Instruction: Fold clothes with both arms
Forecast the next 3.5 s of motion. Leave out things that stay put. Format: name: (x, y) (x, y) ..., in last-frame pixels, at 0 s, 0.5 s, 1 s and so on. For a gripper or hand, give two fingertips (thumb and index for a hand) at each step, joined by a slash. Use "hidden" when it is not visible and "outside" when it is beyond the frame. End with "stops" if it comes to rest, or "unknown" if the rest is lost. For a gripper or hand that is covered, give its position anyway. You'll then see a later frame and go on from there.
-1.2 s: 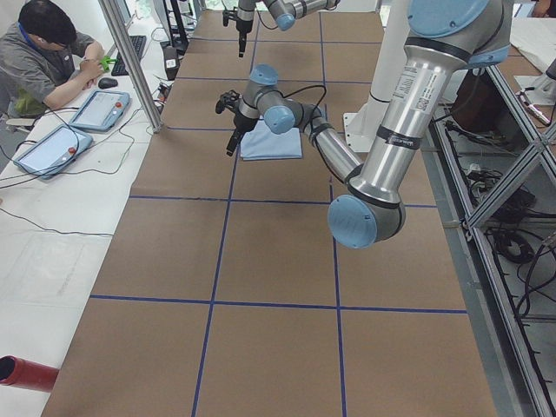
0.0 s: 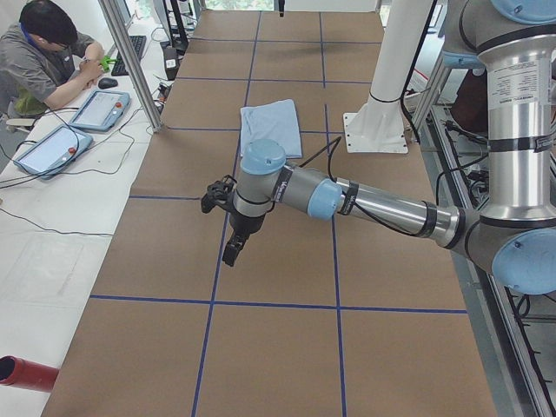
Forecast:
human hand on the left: (100, 62)/(103, 67) (100, 62)/(103, 67) (100, 62)/(103, 67) (100, 62)/(103, 67) (100, 62)/(103, 67) (99, 62)/(103, 67) (97, 57)/(101, 61) (93, 47)/(99, 49)
human hand on the right: (96, 59)/(102, 61) (96, 59)/(102, 61) (96, 59)/(102, 61) (95, 59)/(102, 61) (95, 59)/(101, 61) (95, 59)/(101, 61) (92, 65)/(97, 68) (86, 77)/(88, 84)
robot's left gripper: (231, 264)/(245, 239) (255, 284)/(265, 255) (264, 289)/(271, 258) (263, 288)/(270, 257) stops
robot's right gripper: (282, 18)/(283, 10) (289, 11)/(290, 4) stops

